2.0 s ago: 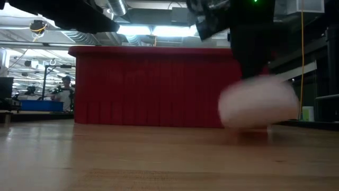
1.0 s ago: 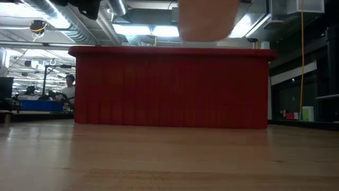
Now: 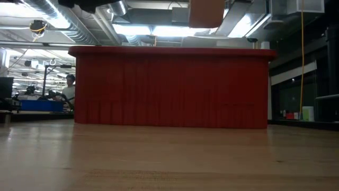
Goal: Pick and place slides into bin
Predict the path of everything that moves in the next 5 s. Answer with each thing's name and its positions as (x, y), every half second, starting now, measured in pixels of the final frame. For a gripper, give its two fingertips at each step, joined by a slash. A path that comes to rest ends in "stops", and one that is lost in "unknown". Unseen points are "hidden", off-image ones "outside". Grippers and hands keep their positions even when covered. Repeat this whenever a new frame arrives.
pale pink slide sandal: (207, 6) (212, 24) (218, 41) (222, 55) hidden hidden hidden hidden hidden hidden hidden
robot's left gripper: outside (124, 4)/(124, 4) (125, 8)/(125, 8) (133, 19)/(133, 19) (134, 34)/(134, 34) (138, 41)/(138, 41) (142, 47)/(142, 47) (144, 49)/(144, 49) stops
robot's right gripper: outside (211, 11)/(211, 11) (217, 26)/(217, 26) (210, 45)/(210, 45) (211, 54)/(211, 54) (214, 68)/(214, 67) (215, 75)/(215, 75) (214, 87)/(214, 87) stops

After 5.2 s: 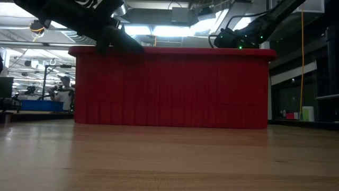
robot's left gripper: (144, 49)/(144, 49) (144, 49)/(144, 49) (144, 49)/(144, 49) (144, 49)/(144, 49) (144, 49)/(144, 49) (144, 49)/(144, 49) (144, 49)/(144, 49) (143, 52)/(143, 52) (143, 52)/(143, 52) (146, 43)/(146, 43) (146, 13)/(146, 13)
robot's right gripper: (213, 89)/(213, 89) (213, 85)/(213, 85) (210, 95)/(210, 95) (211, 96)/(211, 96) (211, 97)/(211, 95) (210, 97)/(209, 94) (209, 88)/(209, 85) (202, 78)/(201, 76) (201, 74)/(201, 72) (195, 66)/(194, 63) (189, 51)/(189, 50)

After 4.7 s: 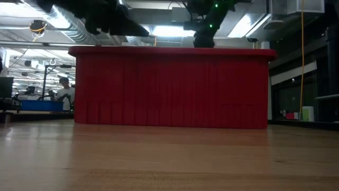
robot's left gripper: (148, 35)/(148, 35) (132, 6)/(132, 6) (112, 9)/(112, 9) (95, 2)/(95, 2) (93, 17)/(93, 17) (94, 26)/(94, 26) (95, 31)/(95, 31) stops
robot's right gripper: (190, 59)/(190, 57) (191, 51)/(191, 51) (194, 27)/(194, 27) (220, 12)/(220, 13) (229, 20)/(229, 20) (240, 18)/(239, 18) (240, 24)/(240, 24) (241, 23)/(240, 23) (241, 21)/(240, 22) (254, 22)/(253, 23) (264, 32)/(263, 33)

